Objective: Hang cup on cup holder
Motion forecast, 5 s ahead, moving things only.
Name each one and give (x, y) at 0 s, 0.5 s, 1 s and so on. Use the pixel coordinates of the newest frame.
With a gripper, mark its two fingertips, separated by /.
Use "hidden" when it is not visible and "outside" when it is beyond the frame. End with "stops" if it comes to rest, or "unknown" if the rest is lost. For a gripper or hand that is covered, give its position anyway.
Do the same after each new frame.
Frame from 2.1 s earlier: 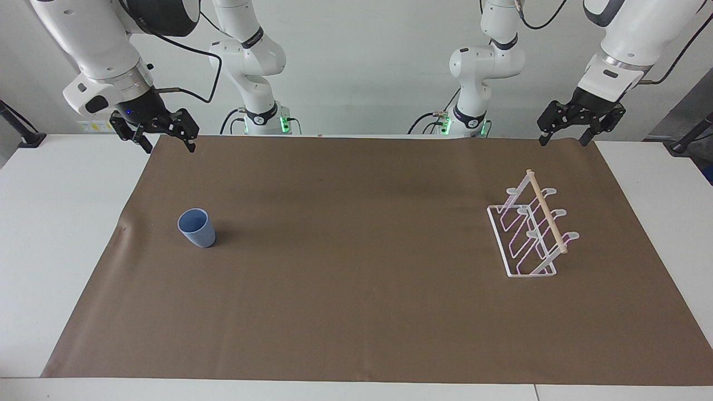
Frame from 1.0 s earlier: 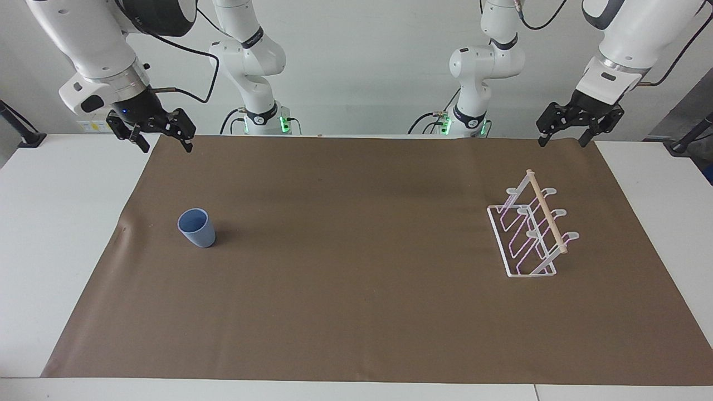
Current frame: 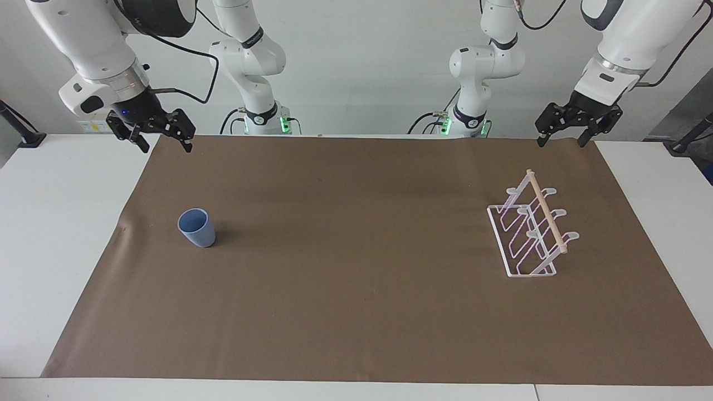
robot's right gripper: (149, 150)/(188, 150) (148, 154)/(188, 153) (147, 154)/(186, 153) (146, 174)/(186, 175) (167, 201)/(202, 201) (179, 214)/(213, 214) (190, 218)/(222, 218) (196, 221)/(227, 220) (203, 223)/(223, 223) (212, 223)/(214, 223) (211, 220)/(213, 220)

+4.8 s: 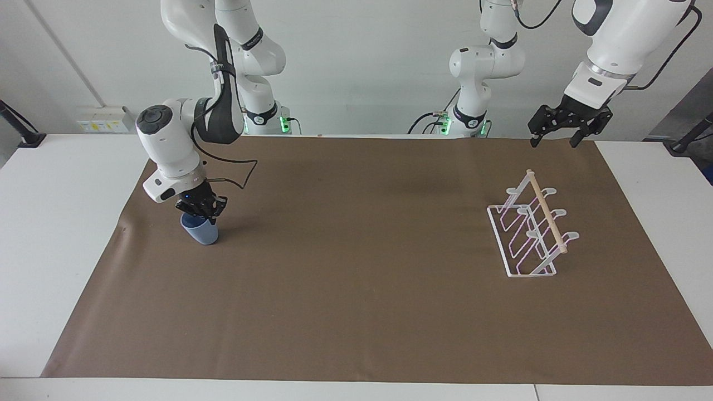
blue plastic cup: (199, 226) (205, 217) (241, 199) (291, 181) (342, 166) (400, 153) (419, 146) (429, 139) stops
robot's left gripper: (536, 144)/(573, 144) (535, 145)/(572, 145) (529, 143)/(557, 146) (517, 144)/(528, 147) (504, 151)/(497, 150) (496, 160)/(480, 152) (472, 166)/(454, 155) (461, 162)/(444, 150) (459, 159)/(442, 147) (458, 151)/(442, 139) (450, 148)/(438, 138)
robot's right gripper: (212, 223)/(214, 223) (215, 212)/(217, 212) (246, 188)/(247, 187) (294, 169)/(296, 168) (349, 153)/(350, 151) (404, 138)/(406, 137) (426, 128)/(428, 127) (436, 122)/(437, 120) stops

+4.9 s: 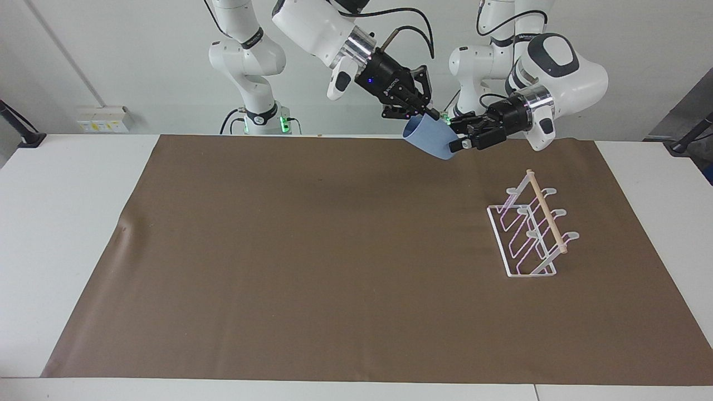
blue plastic cup: (432, 137) (431, 137) (431, 136) (434, 138) (450, 147) (474, 155) (500, 168) (529, 196) (542, 220) (541, 230) (538, 234)
robot's left gripper: (454, 148)/(439, 137) (450, 148)/(438, 139) (450, 146)/(439, 138) (450, 149)/(441, 141) (467, 155)/(461, 150) (489, 159)/(494, 156) (500, 167)/(518, 164) (535, 193)/(555, 190) (543, 219)/(565, 214) (544, 232)/(565, 226) (538, 234)/(559, 228)
robot's right gripper: (437, 119)/(438, 118) (435, 121)/(437, 119) (434, 122)/(440, 117) (424, 128)/(447, 106) (414, 132)/(444, 105) (381, 153)/(412, 129) (318, 183)/(355, 164) (259, 193)/(299, 178) (216, 167)/(255, 156) (192, 153)/(233, 148) (176, 149)/(217, 147)

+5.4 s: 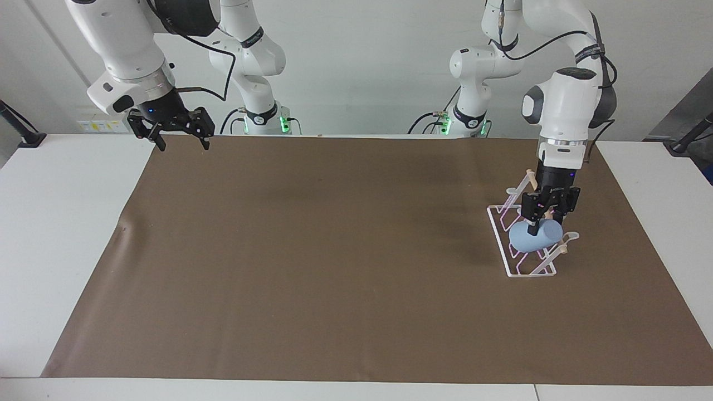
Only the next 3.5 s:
blue plastic cup: (536, 235) (523, 246) stops
robot's left gripper: (535, 234)/(557, 229) (536, 229)/(567, 223) (547, 198)/(584, 193) (546, 165)/(587, 164) (540, 158)/(579, 159) (543, 144)/(582, 145) stops

